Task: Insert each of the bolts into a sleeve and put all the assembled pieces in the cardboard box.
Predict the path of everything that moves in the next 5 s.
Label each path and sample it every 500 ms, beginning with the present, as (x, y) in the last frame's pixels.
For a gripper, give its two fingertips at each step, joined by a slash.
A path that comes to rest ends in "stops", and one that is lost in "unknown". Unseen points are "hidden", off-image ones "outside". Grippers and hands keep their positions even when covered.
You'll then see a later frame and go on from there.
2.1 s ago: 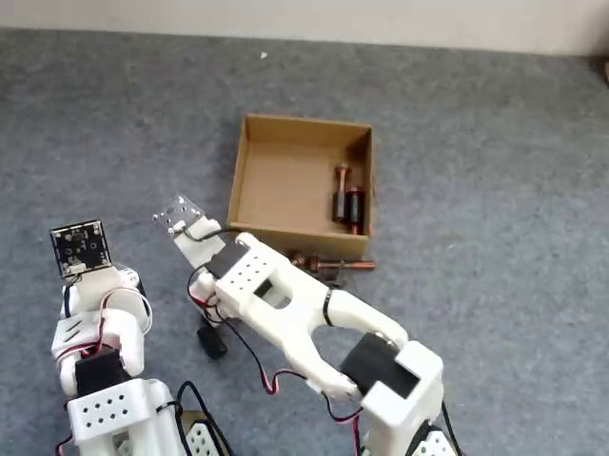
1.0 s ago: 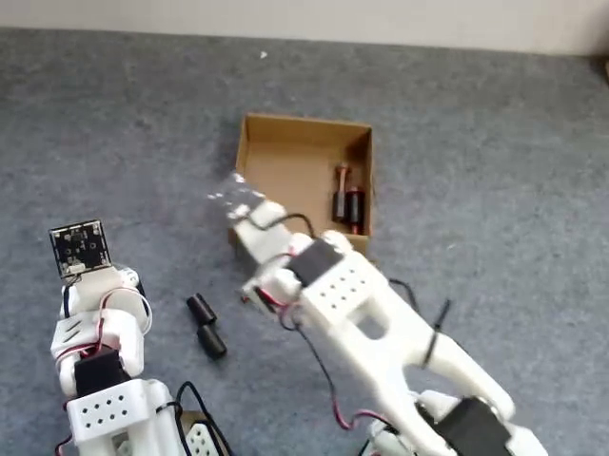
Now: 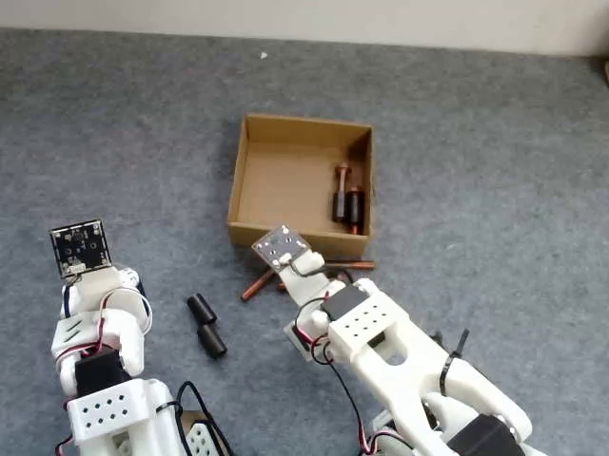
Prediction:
black sleeve: hidden hidden hidden hidden (378, 262) (382, 256) (382, 256) (382, 256) (380, 257) (373, 258) (355, 254)
copper bolt: (267, 276) (267, 276) (267, 276) (267, 276) (267, 276) (267, 276) (267, 275) (265, 269) (259, 254) (250, 226) (251, 210)
left gripper: (120, 276)/(129, 276) (120, 276)/(129, 276) (122, 274)/(132, 274) (143, 263)/(157, 265) (212, 253)/(231, 264) (253, 256)/(273, 271) (268, 256)/(285, 269) (271, 252)/(282, 262) (263, 237)/(276, 245) (244, 215)/(264, 220) (238, 202)/(264, 206)
right gripper: (308, 327)/(324, 314) (308, 329)/(325, 315) (310, 323)/(326, 312) (338, 290)/(356, 282) (368, 262)/(389, 258) (369, 256)/(393, 254) (369, 256)/(393, 254) (369, 256)/(393, 254) (367, 256)/(391, 253) (362, 256)/(384, 250) (343, 252)/(366, 245)

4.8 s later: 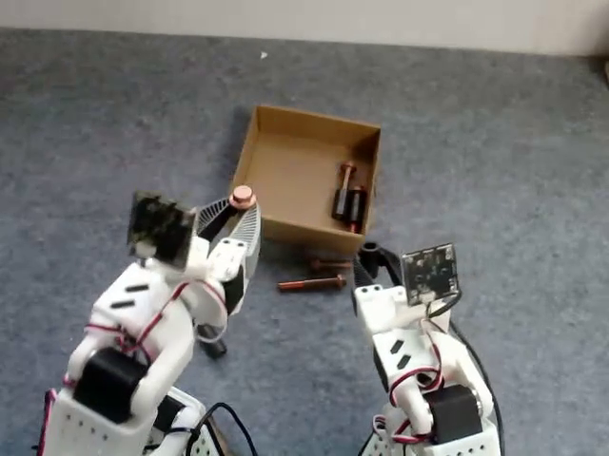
black sleeve: (369, 258) (332, 251) (315, 260) (311, 263) (309, 263) (308, 261) (308, 258) (308, 256) (324, 256) (330, 239) (331, 220)
copper bolt: (244, 208) (267, 215) (297, 225) (298, 228) (298, 229) (298, 230) (301, 236) (309, 250) (326, 255) (332, 237) (332, 215)
left gripper: (231, 200)/(256, 204) (253, 207)/(280, 210) (284, 216)/(309, 220) (286, 219)/(311, 223) (286, 219)/(310, 223) (285, 219)/(309, 223) (282, 224)/(311, 233) (277, 235)/(314, 254) (191, 222)/(235, 228) (138, 242)/(172, 244) (105, 267)/(128, 267)
right gripper: (358, 256)/(380, 249) (319, 248)/(343, 240) (304, 258)/(324, 248) (300, 262)/(320, 251) (298, 261)/(318, 250) (297, 259)/(317, 249) (298, 257)/(319, 244) (299, 255)/(323, 238) (312, 253)/(337, 239) (315, 234)/(343, 222) (312, 217)/(340, 205)

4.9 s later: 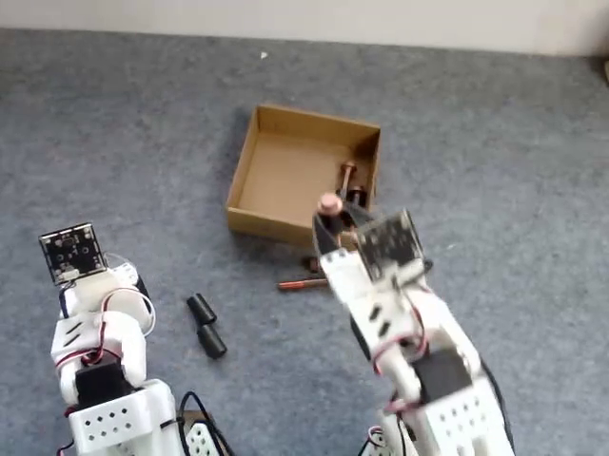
black sleeve: (332, 222) (327, 213) (321, 204) (317, 197) stops
black sleeve: (212, 342) (212, 342) (212, 342) (212, 342) hidden hidden hidden hidden (337, 258) (381, 251) (415, 240)
copper bolt: (333, 219) (326, 203) (319, 188) (313, 176) stops
left gripper: (107, 266)/(129, 267) (100, 269)/(122, 269) (93, 273)/(114, 271) (86, 277)/(106, 274) (76, 283)/(94, 279) (70, 285)/(88, 281) (70, 285)/(88, 281) (70, 285)/(88, 281) (79, 282)/(96, 277) (135, 272)/(155, 275) (204, 267)/(225, 281)
right gripper: (316, 216)/(344, 204) (294, 222)/(322, 208) (272, 228)/(300, 211) (247, 247)/(275, 227) (209, 317)/(236, 294) (199, 347)/(226, 327) (204, 346)/(222, 335) (229, 299)/(245, 286) (312, 269)/(331, 260) (371, 254)/(392, 250) (405, 243)/(426, 243)

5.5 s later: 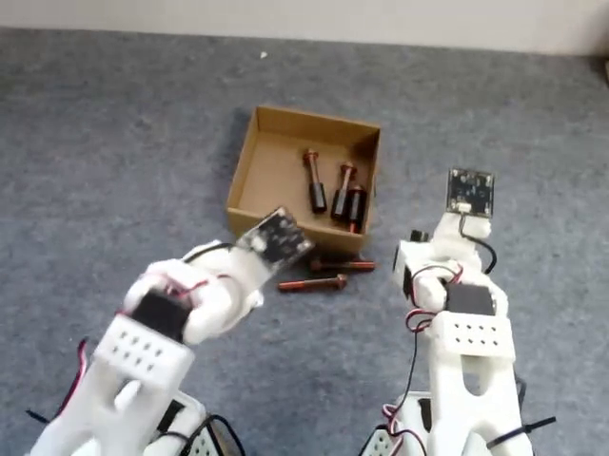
black sleeve: (419, 242) (434, 239) (434, 239) (436, 240) (419, 241) (391, 243) (362, 244) (330, 253) (316, 258) (316, 258) (324, 256)
copper bolt: (312, 283) (312, 283) hidden hidden hidden hidden (271, 207) (273, 186) (287, 180) (305, 195) (321, 215)
left gripper: (243, 266)/(261, 287) (297, 272)/(308, 296) (319, 271)/(327, 296) (324, 274)/(329, 290) (313, 260)/(320, 270) (292, 234)/(305, 241) (272, 209)/(290, 212) (264, 181)/(285, 182) (277, 176)/(300, 177) (294, 189)/(316, 190) (283, 202)/(311, 208)
right gripper: (408, 244)/(429, 245) (422, 240)/(444, 244) (422, 240)/(444, 244) (425, 241)/(446, 245) (407, 243)/(430, 245) (378, 246)/(402, 244) (348, 249)/(373, 243) (316, 257)/(341, 247) (303, 262)/(327, 250) (303, 262)/(326, 251) (310, 258)/(334, 248)

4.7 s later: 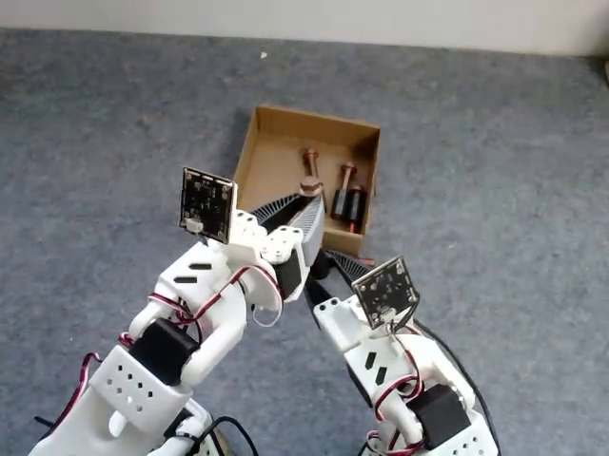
black sleeve: (316, 258) (329, 254) (342, 250) (338, 232) (334, 215) hidden hidden hidden hidden hidden hidden
copper bolt: (311, 200) (327, 224) (343, 248) (339, 230) (336, 212) hidden hidden hidden hidden hidden hidden
left gripper: (300, 195)/(322, 196) (272, 208)/(304, 216) (244, 220)/(286, 237) (198, 237)/(234, 249) (152, 254)/(181, 262) (123, 264)/(150, 268) (107, 268)/(134, 270) (90, 272)/(119, 272) (80, 274)/(108, 273) (74, 275)/(102, 273) (73, 276)/(101, 274)
right gripper: (303, 262)/(326, 251) (314, 256)/(340, 247) (326, 250)/(353, 242) (322, 234)/(349, 224) (318, 218)/(345, 207) (302, 220)/(328, 207) (278, 235)/(303, 219) (253, 249)/(278, 231) (226, 276)/(251, 256) (195, 311)/(221, 289) (190, 319)/(213, 300)

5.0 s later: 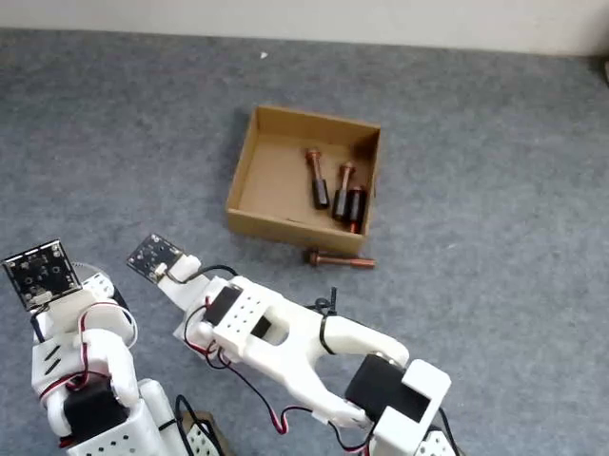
black sleeve: (320, 194) (320, 194) (320, 194) (320, 194) (320, 194) (320, 194) (320, 194) (321, 193) hidden hidden (297, 187)
black sleeve: hidden hidden hidden hidden (405, 247) (434, 240) (442, 241) (465, 245) (466, 245) (461, 246) (455, 248)
copper bolt: (317, 175) (317, 175) (317, 175) (317, 175) (317, 175) (317, 175) (317, 175) (317, 175) (317, 173) (308, 171) (296, 168)
copper bolt: (342, 260) (342, 260) (342, 260) (342, 260) (342, 260) (342, 260) (342, 260) (342, 260) (337, 260) (312, 259) (282, 259)
copper bolt with black sleeve on its tip: (343, 191) (343, 191) (343, 191) (343, 191) (343, 191) (343, 191) (343, 191) (343, 190) (343, 189) (337, 188) (331, 186)
left gripper: (73, 276)/(101, 274) (73, 276)/(101, 274) (84, 272)/(112, 269) (143, 264)/(174, 269) (207, 260)/(243, 272) (262, 255)/(296, 263) (288, 252)/(324, 249) (307, 258)/(340, 244) (316, 260)/(333, 248) (296, 253)/(309, 244) (269, 243)/(283, 238)
right gripper: (190, 319)/(213, 300) (193, 315)/(209, 304) (216, 285)/(232, 272) (306, 257)/(325, 249) (394, 251)/(416, 250) (423, 243)/(445, 246) (431, 243)/(452, 247) (454, 244)/(475, 253) (455, 244)/(476, 253) (450, 246)/(471, 254) (443, 248)/(464, 255)

